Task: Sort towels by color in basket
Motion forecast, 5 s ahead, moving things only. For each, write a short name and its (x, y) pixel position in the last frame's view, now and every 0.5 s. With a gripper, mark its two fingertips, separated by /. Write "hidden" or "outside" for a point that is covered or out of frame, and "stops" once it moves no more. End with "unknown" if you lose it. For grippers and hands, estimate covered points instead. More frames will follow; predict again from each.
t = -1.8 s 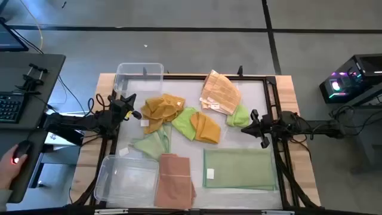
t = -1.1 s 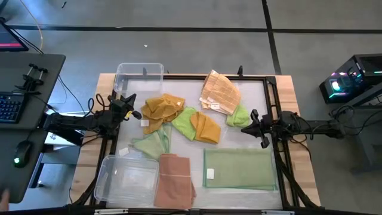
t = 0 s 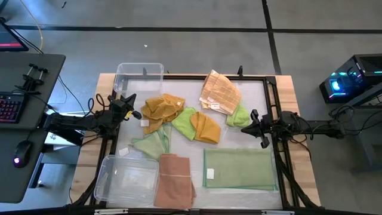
large sage green towel: (239, 169) (239, 169) (239, 169) (239, 169) (239, 169) (239, 169) (236, 169) (229, 164) (210, 142) (190, 120) (189, 122)
robot's left gripper: (136, 94)/(136, 94) (136, 94)/(136, 94) (136, 94)/(136, 94) (136, 94)/(136, 94) (136, 94)/(136, 94) (136, 94)/(136, 94) (136, 95)/(136, 95) (142, 99)/(142, 99) (145, 107)/(145, 107) (157, 113)/(158, 119) (178, 114)/(179, 123)
robot's right gripper: (241, 131)/(241, 130) (241, 130)/(241, 130) (251, 114)/(251, 114) (239, 123)/(239, 123) (221, 135)/(221, 135) (219, 155)/(219, 153) (223, 164)/(222, 158) (213, 158)/(213, 157) (194, 131)/(194, 131) (185, 104)/(185, 104) (183, 105)/(183, 105)

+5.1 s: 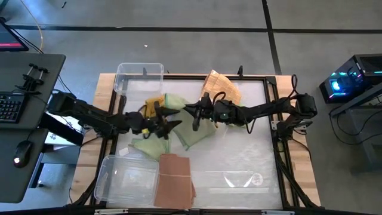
large sage green towel: (189, 122) (194, 124) (186, 124) (165, 130) (154, 166) (139, 178) (136, 179) (134, 181) stops
robot's left gripper: (180, 111)/(183, 120) (184, 107)/(185, 114) (180, 115)/(180, 115) (159, 113)/(159, 113) (143, 152)/(143, 152) (121, 173)/(121, 174) (121, 178)/(121, 179) (126, 179)/(126, 185) (126, 173)/(125, 182) (126, 170)/(125, 183) (141, 158)/(139, 169)
robot's right gripper: (183, 106)/(183, 106) (181, 116)/(181, 116) (191, 121)/(191, 116) (202, 133)/(204, 128) (202, 134)/(204, 130) (201, 131)/(203, 126) (198, 127)/(199, 123) (196, 126)/(197, 121) (196, 125)/(197, 121) (196, 125)/(197, 121) (195, 131)/(195, 126)

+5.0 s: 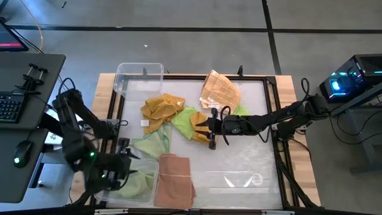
small mustard yellow towel: (204, 128) (202, 128) (199, 127) (197, 126) (191, 129) (186, 131) (171, 111) (151, 76) (147, 74) (145, 78) (147, 85)
robot's left gripper: (141, 158)/(139, 169) (158, 130)/(158, 138) (170, 121)/(171, 128) (187, 126)/(187, 135) (193, 125)/(193, 133) (192, 133)/(192, 134) (165, 92)/(165, 92) (147, 64)/(148, 64) (142, 61)/(146, 65) (136, 62)/(143, 67) (139, 64)/(146, 70)
robot's right gripper: (195, 131)/(195, 126) (196, 130)/(197, 125) (205, 140)/(206, 133) (197, 135)/(197, 134) (188, 138)/(188, 137) (189, 137)/(189, 133) (201, 130)/(202, 126) (200, 134)/(201, 130) stops

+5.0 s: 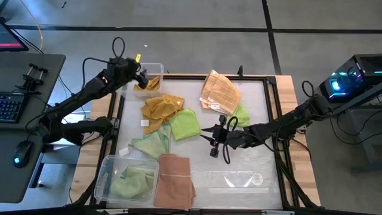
folded lime green towel: (185, 124) (185, 124) (185, 124) (185, 126) (179, 131) (177, 134) (177, 135) (158, 158) (134, 186) (138, 177) (135, 176)
robot's left gripper: (139, 64)/(146, 70) (154, 77)/(159, 86) (161, 98)/(164, 109) (168, 117)/(169, 128) (179, 128)/(179, 138) (183, 127)/(184, 137) (182, 133)/(182, 135) (174, 137)/(174, 137) (134, 182)/(134, 182) (136, 168)/(135, 173) (134, 161)/(132, 172)
robot's right gripper: (200, 135)/(202, 130) (195, 134)/(196, 130) (186, 133)/(187, 126) (189, 130)/(190, 129) (189, 130)/(189, 130) (182, 136)/(182, 135) (182, 135)/(183, 134) (193, 131)/(193, 126) (189, 137)/(190, 133) stops

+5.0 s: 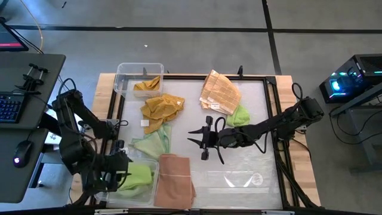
large crumpled mustard towel: (161, 111) (161, 111) (165, 113) (172, 117) (179, 120) (183, 121) (185, 121) (187, 122) (175, 106) (161, 86) (148, 72)
robot's left gripper: (134, 161)/(132, 172) (146, 141)/(146, 149) (153, 119)/(155, 126) (153, 120)/(155, 127) (162, 127)/(163, 134) (177, 125)/(178, 132) (183, 117)/(185, 127) (184, 119)/(186, 128) (187, 124)/(188, 130) (184, 115)/(184, 115) (143, 65)/(143, 65)
robot's right gripper: (188, 138)/(189, 133) (185, 133)/(186, 128) (171, 114)/(174, 106) (173, 113)/(173, 111) (189, 129)/(189, 128) (192, 131)/(192, 130) (194, 127)/(197, 120) (192, 129)/(194, 122) (197, 141)/(198, 133) (204, 140)/(206, 132) (204, 137)/(206, 130)

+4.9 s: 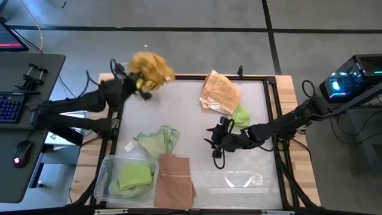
large crumpled mustard towel: (150, 70) (143, 78) (140, 81) stops
small lime green towel: (238, 116) (238, 116) (238, 116) hidden (238, 120) (221, 126) (200, 133) (200, 138) (200, 141) (174, 126) (137, 152)
robot's left gripper: (146, 69)/(146, 69) (135, 64)/(139, 67) (136, 62)/(142, 67) (166, 86)/(169, 94) (168, 101)/(169, 109) (170, 115)/(170, 124) (188, 132)/(187, 140) (200, 132)/(199, 140) (200, 140)/(200, 141) (168, 125)/(168, 125) (123, 160)/(123, 160)
robot's right gripper: (204, 138)/(206, 130) (204, 138)/(206, 130) (204, 138)/(206, 130) (225, 122)/(229, 116) (234, 123)/(238, 117) (219, 131)/(220, 129) (201, 136)/(201, 135) (202, 142)/(202, 142) (204, 143)/(202, 138) (206, 137)/(206, 130) (206, 137)/(206, 131)

